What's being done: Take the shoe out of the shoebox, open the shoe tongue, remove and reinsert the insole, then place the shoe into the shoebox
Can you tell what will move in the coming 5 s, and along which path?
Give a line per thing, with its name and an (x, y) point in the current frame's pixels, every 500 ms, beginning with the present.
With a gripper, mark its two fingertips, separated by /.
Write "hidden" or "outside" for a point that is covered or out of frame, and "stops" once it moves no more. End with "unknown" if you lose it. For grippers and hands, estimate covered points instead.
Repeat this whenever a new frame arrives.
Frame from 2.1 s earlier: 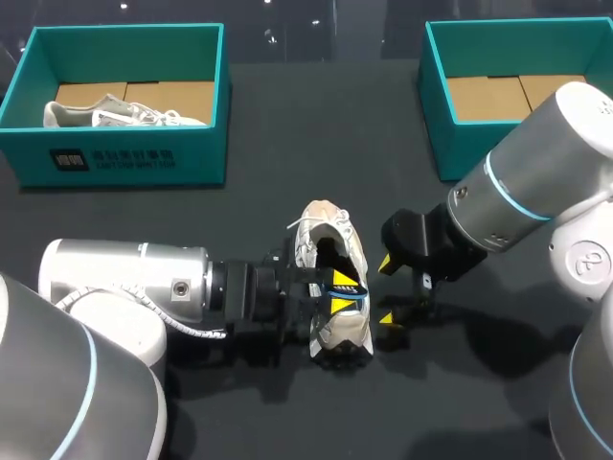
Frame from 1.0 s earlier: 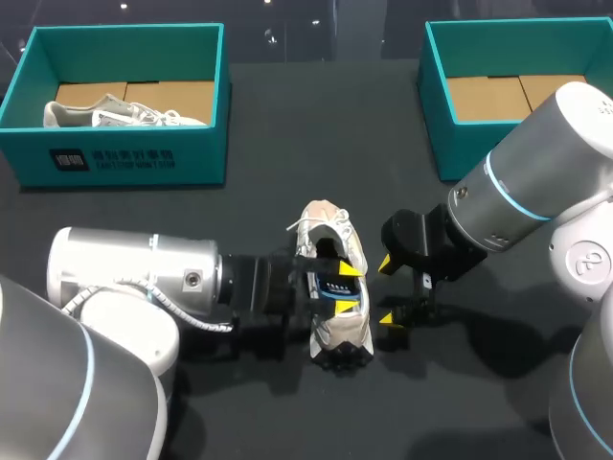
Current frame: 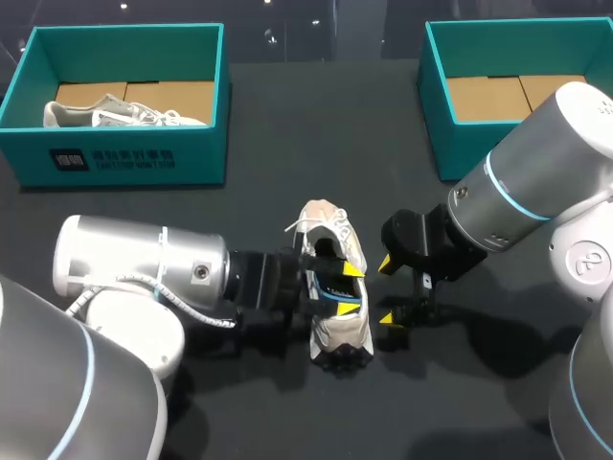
robot's left gripper: (361, 283)/(358, 304) (344, 273)/(338, 302) (319, 272)/(306, 301) (282, 280)/(281, 281) (278, 270)/(278, 271) (281, 262)/(281, 263) (305, 269)/(305, 269) (319, 287)/(319, 287) (323, 308)/(323, 308) (332, 311)/(332, 311) (326, 328)/(325, 327)
robot's right gripper: (385, 326)/(383, 280) (391, 321)/(391, 276) (431, 310)/(433, 265) (451, 309)/(443, 261) (478, 299)/(473, 252) (519, 293)/(514, 245) stops

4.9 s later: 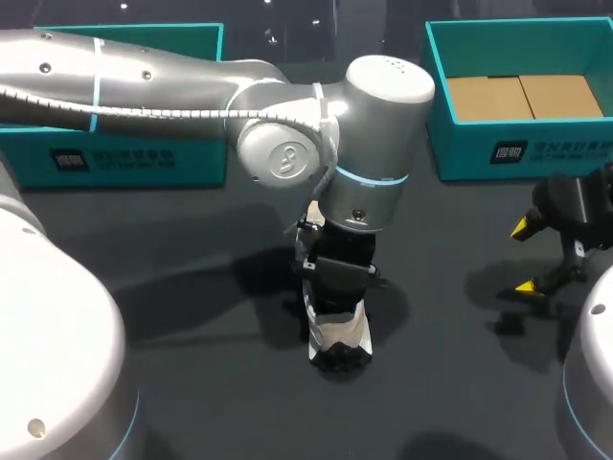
robot's left gripper: (323, 326)/(323, 326) (344, 318)/(344, 318) (336, 332)/(336, 332) (342, 305)/(342, 305) (334, 287)/(331, 287) (347, 286)/(328, 287) (362, 279)/(310, 282) (357, 262)/(308, 268) (343, 231)/(305, 236) (328, 211)/(308, 214) (337, 244)/(322, 246)

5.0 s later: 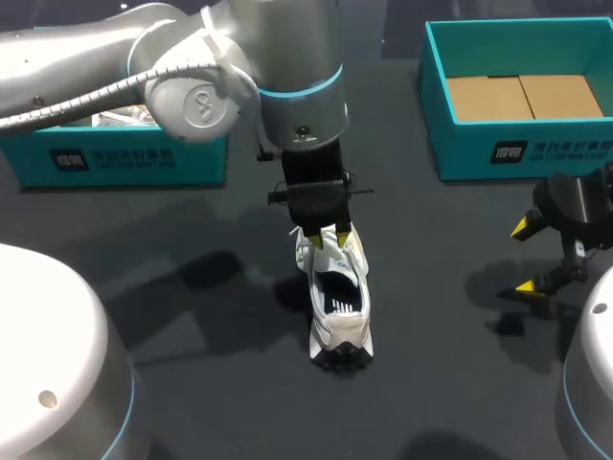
robot's left gripper: (337, 244)/(322, 246) (344, 282)/(330, 283) (340, 281)/(330, 282) (351, 286)/(333, 290) (348, 270)/(295, 291) (353, 271)/(311, 309) (341, 275)/(325, 327) (337, 282)/(332, 335) (348, 305)/(349, 358) (348, 322)/(350, 362) (344, 333)/(346, 365)

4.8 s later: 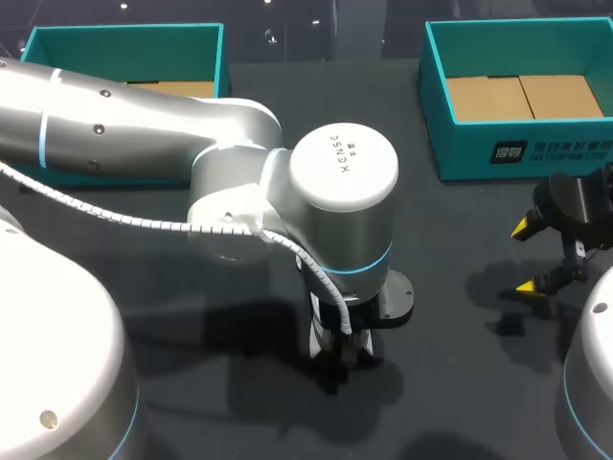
beige sneaker: (334, 285) (334, 284) (332, 269) (311, 213) (287, 167) (252, 121) (169, 54) (101, 10) (75, 5) (82, 9) (89, 12)
robot's left gripper: (345, 332)/(347, 361) (343, 343)/(344, 364) (345, 344)/(345, 354) (313, 278)/(313, 287) (305, 264)/(305, 273) (252, 178)/(251, 186) (147, 85)/(145, 91) (73, 41)/(70, 47) (48, 21)/(43, 25) (39, 22)/(31, 25) (16, 23)/(6, 25)

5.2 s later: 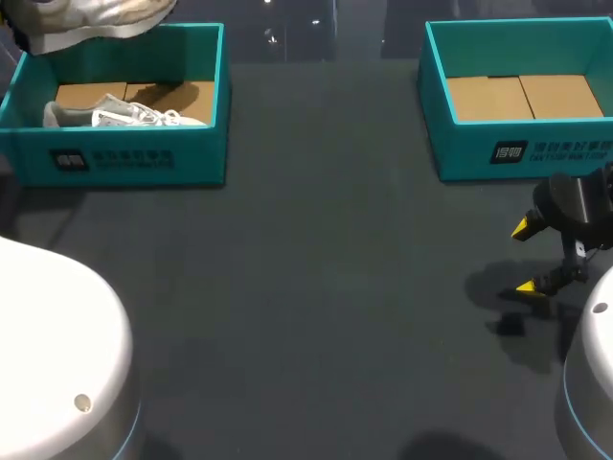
beige sneaker: (92, 13) (101, 22) (108, 38) (118, 56) (129, 67) (135, 78) (137, 83) stops
robot's left gripper: (11, 21)/(1, 22) (20, 19)/(11, 17) (33, 40)/(24, 39) (46, 52)/(38, 50) (58, 62)/(50, 60) (69, 69)/(61, 67) (73, 78)/(63, 75) (82, 76)/(58, 71) (86, 51)/(41, 45) (72, 54)/(23, 45) (64, 76)/(13, 68)

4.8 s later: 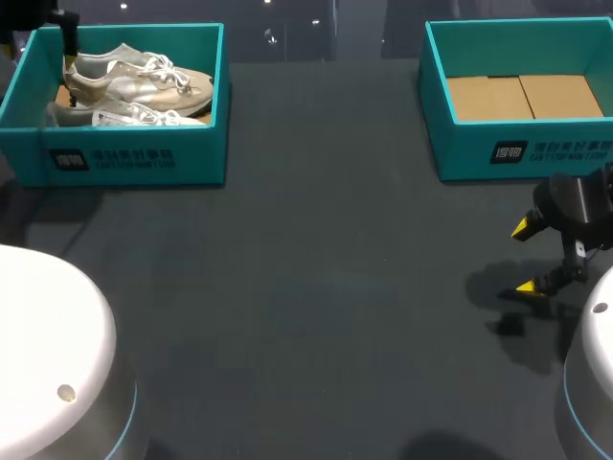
white sneaker with dark logo: (126, 128) (126, 128) (126, 128) (126, 128) (126, 128) (120, 115) (110, 93) (103, 58) (121, 52) (175, 96) (247, 172)
robot's left gripper: (65, 66)/(14, 58) (65, 95)/(14, 88) (69, 118)/(26, 113) (70, 134)/(32, 129) (66, 140)/(42, 136) (52, 135)/(45, 134) (30, 98)/(23, 97) (16, 59)/(9, 58) (27, 46)/(20, 44) (81, 91)/(73, 89) (149, 168)/(141, 166)

